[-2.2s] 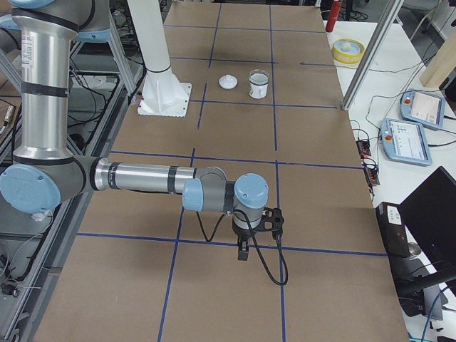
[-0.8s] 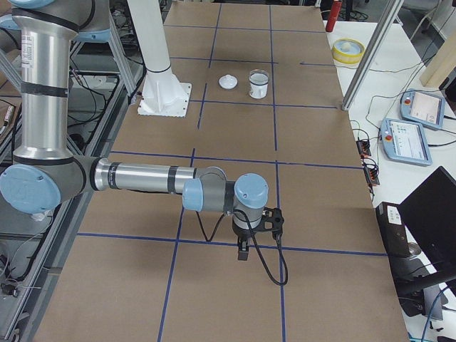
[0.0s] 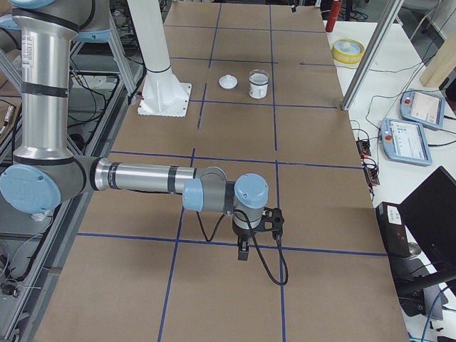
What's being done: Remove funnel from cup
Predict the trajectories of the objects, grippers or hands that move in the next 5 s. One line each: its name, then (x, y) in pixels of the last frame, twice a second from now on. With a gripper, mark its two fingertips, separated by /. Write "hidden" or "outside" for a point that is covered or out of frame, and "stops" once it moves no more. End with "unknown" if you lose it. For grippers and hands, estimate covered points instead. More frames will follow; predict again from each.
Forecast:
clear glass funnel: (259, 77) (259, 77) (259, 77) (259, 77) (259, 77) (259, 77) (259, 76) (259, 74) (261, 69) (270, 56) (279, 44)
robot's left gripper: (294, 10)/(292, 15) (283, 39)/(288, 44) (271, 63)/(278, 71) (264, 75)/(269, 84) (262, 80)/(265, 86) (262, 82)/(264, 85) (263, 83)/(263, 84) (263, 83)/(263, 83) (261, 77)/(261, 77) (263, 60)/(263, 60) (282, 45)/(283, 45)

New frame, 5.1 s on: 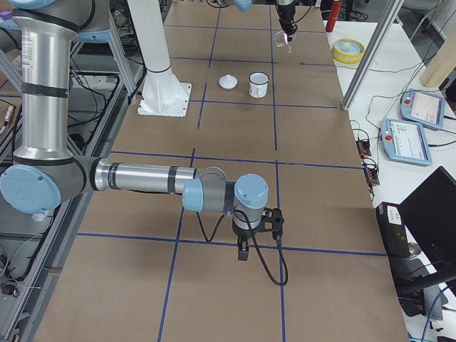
clear glass funnel: (282, 40) (289, 51) (293, 61) (291, 65) (289, 69) stops
robot's left gripper: (290, 43)/(290, 44) (306, 52)/(306, 52) (297, 64)/(297, 64) (293, 70)/(293, 70) (293, 70)/(293, 71) (290, 67)/(295, 71) (278, 51)/(282, 58) (251, 54)/(253, 62) (229, 71)/(230, 80) (226, 77)/(226, 85) (226, 76)/(227, 84)

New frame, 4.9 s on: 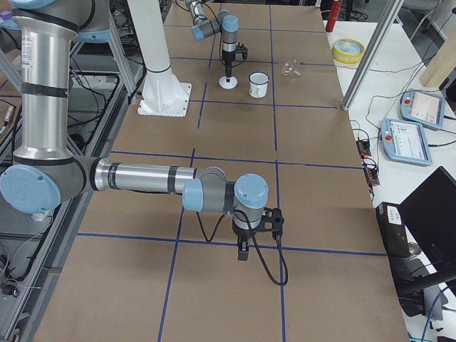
white round lid: (228, 81) (228, 82) (229, 82) (233, 75) (241, 69) (253, 69) (265, 68) (265, 70) (263, 72) (261, 74) (259, 75)
robot's left gripper: (226, 76)/(227, 84) (226, 77)/(227, 84) (226, 79)/(227, 83) (228, 74)/(228, 78) (239, 61)/(240, 65) (257, 57)/(259, 61) (263, 64)/(265, 68) (264, 69)/(265, 72) (262, 69)/(263, 73) (259, 70)/(260, 74) (257, 72)/(258, 75)

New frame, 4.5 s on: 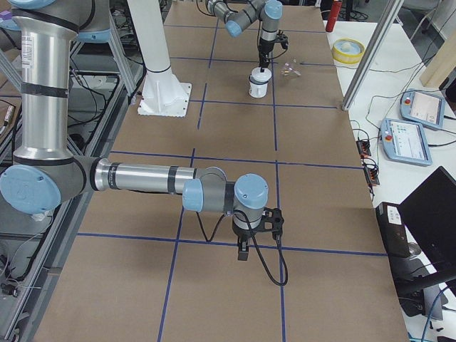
robot's left gripper: (259, 70)/(261, 74) (257, 72)/(258, 75) (256, 72)/(257, 76) (255, 73)/(256, 77) (253, 68)/(256, 77) (256, 57)/(258, 66) (276, 19)/(274, 27) outside outside stops

